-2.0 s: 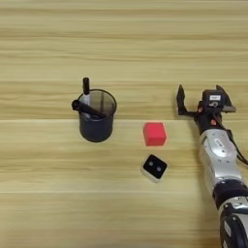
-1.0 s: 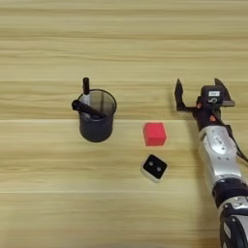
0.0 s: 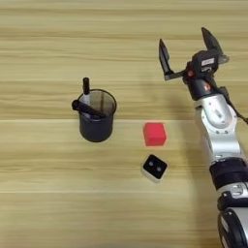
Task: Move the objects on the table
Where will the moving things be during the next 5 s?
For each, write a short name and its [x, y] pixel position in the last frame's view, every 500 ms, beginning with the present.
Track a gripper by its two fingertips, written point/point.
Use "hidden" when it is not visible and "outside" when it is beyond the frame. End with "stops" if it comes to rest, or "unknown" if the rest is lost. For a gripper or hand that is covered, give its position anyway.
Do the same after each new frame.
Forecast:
black mesh pen holder: [97, 115] [97, 115] [97, 115] [97, 115] [97, 116] [96, 116] [99, 113] [103, 107] stops
white marker with black cap: [87, 98] [87, 98] [87, 98] [87, 98] [86, 99] [88, 98] [91, 96] [93, 93] [94, 81] [105, 60] [139, 36]
black marker: [89, 110] [89, 110] [89, 110] [89, 110] [89, 111] [89, 111] [91, 108] [94, 102] stops
black robot gripper: [161, 38]/[202, 27] [144, 32]/[181, 17] [119, 38]/[150, 15] [87, 70]/[111, 41] [75, 89]/[94, 63] [76, 89]/[88, 71] [77, 83]/[86, 72] [79, 76]/[83, 70] [77, 59]/[81, 53] [88, 30]/[93, 24] [129, 4]/[135, 1]

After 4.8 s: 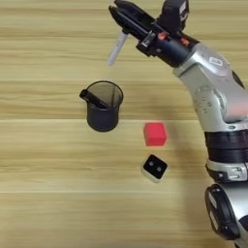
white marker with black cap: [121, 42] [166, 26] [185, 64] [192, 94] hidden hidden hidden [184, 106] [182, 100] [181, 97] [181, 97]
black robot gripper: [109, 7]/[114, 1] [159, 0]/[167, 0] [168, 45]/[172, 40] [166, 87]/[167, 80] [165, 113]/[165, 106] [166, 123]/[165, 112] [164, 127]/[163, 111] [163, 132]/[160, 109] [153, 116]/[157, 87] [144, 92]/[158, 61] [133, 73]/[152, 40]

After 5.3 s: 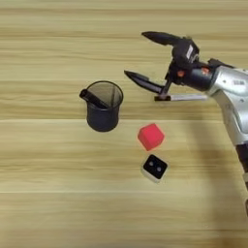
black mesh pen holder: [104, 106] [104, 106] [104, 106] [104, 106] [104, 106] [105, 105] [106, 103] stops
black marker: [95, 100] [95, 100] [95, 100] [95, 100] [94, 100] [95, 98] [97, 96] [101, 79] [100, 60] [97, 56] [102, 68]
black robot gripper: [124, 71]/[141, 34] [99, 96]/[111, 56] [92, 99]/[102, 68] [85, 102]/[93, 80] [81, 100]/[87, 87] [83, 93]/[86, 85] [84, 90]/[88, 80] [89, 71]/[93, 62] [90, 48]/[96, 39] [88, 46]/[95, 34] [95, 63]/[101, 48]

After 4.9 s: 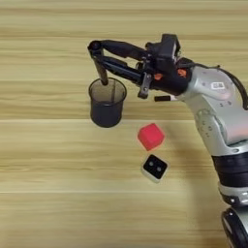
black marker: [99, 62] [111, 88] [113, 120] [121, 136] [121, 144] [117, 152] [120, 153] [118, 149] [116, 144] stops
black robot gripper: [92, 56]/[99, 41] [105, 89]/[109, 72] [106, 125]/[107, 112] [106, 141]/[106, 129] [102, 150]/[100, 138] [97, 158]/[94, 147] [98, 162]/[95, 152] [99, 166]/[95, 150] [93, 161]/[89, 134] [93, 93]/[100, 51] [139, 24]/[160, 0]

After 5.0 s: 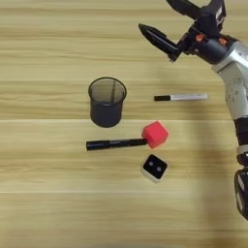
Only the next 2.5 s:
black robot gripper: [139, 24]/[160, 0] [147, 37]/[174, 22] [156, 50]/[189, 44] [161, 60]/[197, 59] [160, 65]/[195, 64] [159, 69]/[193, 67]

